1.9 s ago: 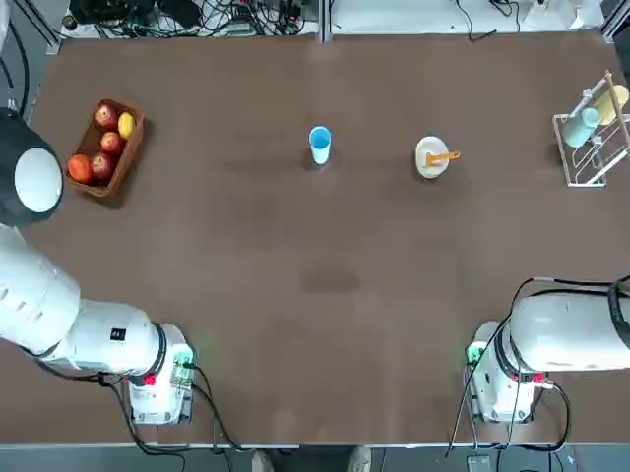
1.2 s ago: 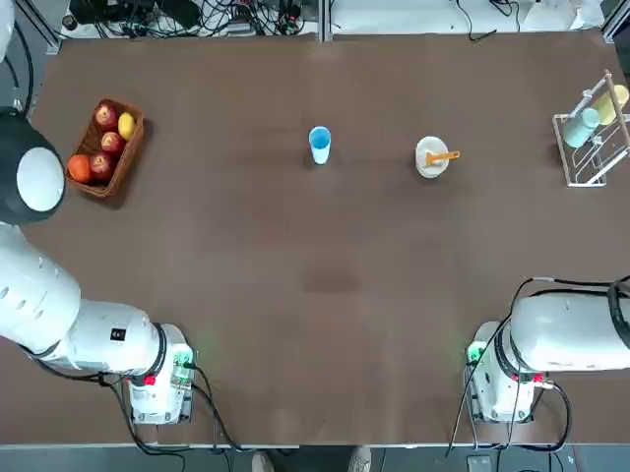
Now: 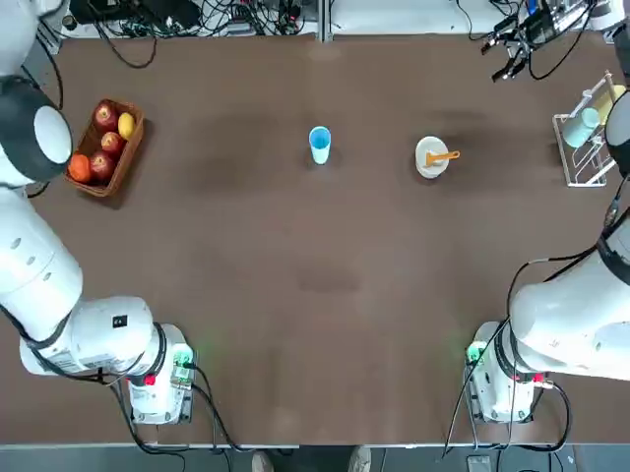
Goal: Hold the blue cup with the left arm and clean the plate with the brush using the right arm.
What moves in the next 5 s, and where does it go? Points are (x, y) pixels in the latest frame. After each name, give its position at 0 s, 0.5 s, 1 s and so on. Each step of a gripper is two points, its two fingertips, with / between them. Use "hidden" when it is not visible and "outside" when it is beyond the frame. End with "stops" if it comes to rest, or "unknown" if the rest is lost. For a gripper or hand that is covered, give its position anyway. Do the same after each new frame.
left gripper: (167, 29)/(163, 24) (202, 74)/(200, 61) (232, 103)/(237, 80) (253, 124)/(260, 97) (272, 140)/(279, 112) (286, 149)/(293, 120) (297, 153)/(303, 124) (303, 154)/(308, 125) (306, 158)/(311, 129) (308, 159)/(313, 130) (312, 159)/(316, 130)
right gripper: (482, 50)/(494, 80) (471, 88)/(481, 109) (471, 120)/(479, 136) (466, 135)/(473, 146) (462, 147)/(467, 156) (456, 152)/(461, 162) (448, 153)/(454, 164) stops

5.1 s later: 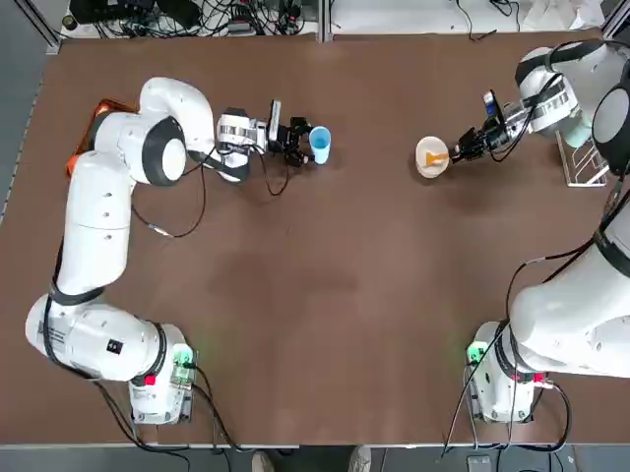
orange-handled brush: (438, 157) (438, 157) (438, 157) (438, 157) (438, 157) (438, 156) (439, 149) (441, 139) (443, 118) (432, 102) (404, 91)
left gripper: (313, 159)/(317, 130) (316, 159)/(320, 131) (319, 160)/(323, 132) (321, 160)/(325, 135) (324, 159)/(326, 137) stops
right gripper: (449, 152)/(452, 160) (449, 152)/(452, 160) (449, 153)/(451, 159) (449, 153)/(451, 159) (449, 153)/(451, 159) (449, 152)/(451, 158) (451, 145)/(453, 150) (454, 133)/(456, 139) (458, 107)/(461, 113) (443, 88)/(447, 93) (413, 78)/(417, 82)

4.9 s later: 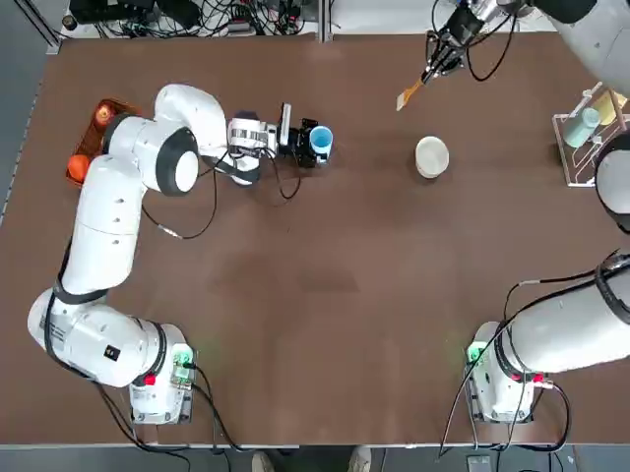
orange-handled brush: (411, 91) (375, 88) (343, 116) (332, 120) (328, 125) (325, 129) (324, 133) (323, 137) stops
right gripper: (420, 79)/(424, 83) (383, 78)/(387, 82) (348, 105)/(352, 108) (336, 110)/(340, 112) (331, 116)/(335, 118) (328, 121)/(332, 123) (327, 125)/(331, 127) (325, 130)/(329, 132) (323, 134)/(327, 136) (320, 134)/(323, 136) (321, 129)/(325, 131)

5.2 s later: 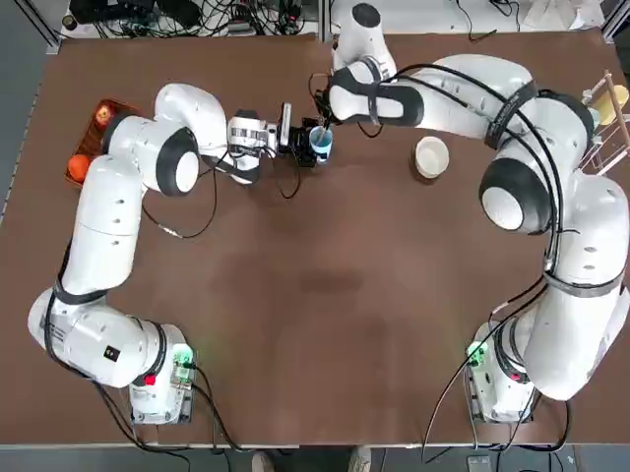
orange-handled brush: (321, 137) (320, 139) (320, 141) (319, 144) (319, 140) (322, 135) (324, 132) (325, 129) (340, 114) (357, 96) (402, 80)
right gripper: (323, 126)/(327, 128) (321, 129)/(325, 131) (320, 133)/(324, 135) (318, 137)/(322, 139) (319, 132)/(323, 134) (324, 121)/(328, 123) (327, 117)/(330, 119) (329, 113)/(333, 115) (344, 95)/(349, 97) (363, 73)/(367, 75) (408, 56)/(413, 58)

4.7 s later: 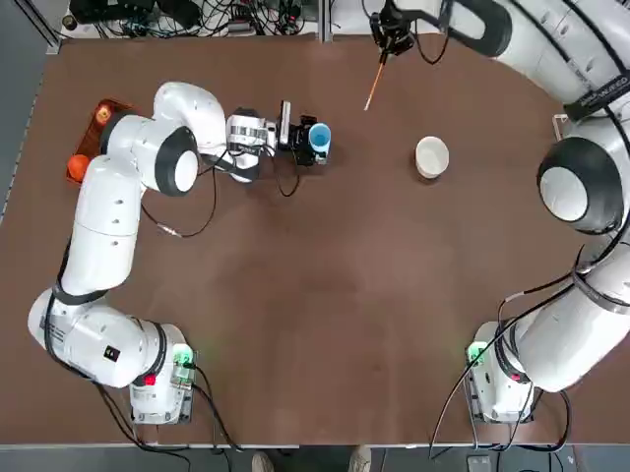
orange-handled brush: (374, 85) (421, 78) (439, 72) (439, 92) (438, 110) (438, 123) (441, 129) (440, 135) (439, 141) (437, 147) (432, 155)
left gripper: (325, 156)/(327, 139) (324, 159)/(326, 130) (321, 159)/(324, 128) (317, 159)/(320, 127) (312, 158)/(316, 127) (307, 157)/(310, 126) (290, 150)/(294, 121) (260, 132)/(264, 104) (229, 114)/(235, 88) (201, 96)/(206, 72) (188, 88)/(189, 66)
right gripper: (380, 62)/(385, 64) (427, 52)/(432, 54) (446, 48)/(451, 50) (446, 71)/(451, 73) (446, 89)/(450, 92) (447, 102)/(451, 107) (453, 109)/(456, 114) (451, 116)/(455, 121) (449, 124)/(453, 129) (446, 132)/(450, 137) (441, 141)/(445, 146)

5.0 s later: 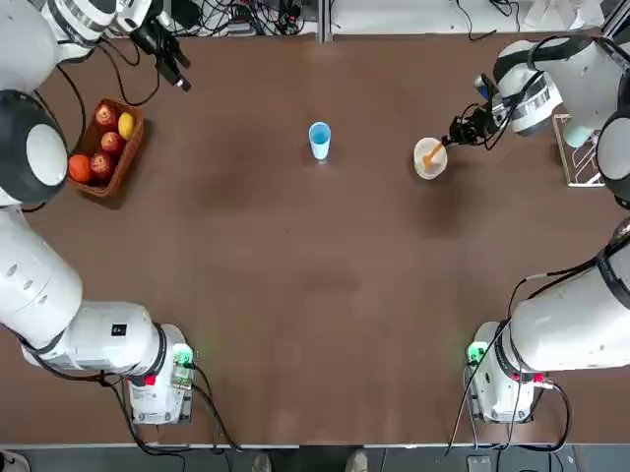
left gripper: (188, 88)/(189, 66) (180, 64)/(178, 43) (167, 41)/(165, 23) (157, 28)/(156, 12) outside outside outside outside outside outside outside
right gripper: (441, 141)/(445, 146) (442, 142)/(446, 148) (441, 143)/(445, 149) (441, 144)/(446, 151) (443, 135)/(450, 145) (447, 118)/(457, 132) (451, 102)/(463, 120) (478, 74)/(499, 88) (508, 46)/(538, 53) (528, 25)/(562, 28) (537, 11)/(574, 13)

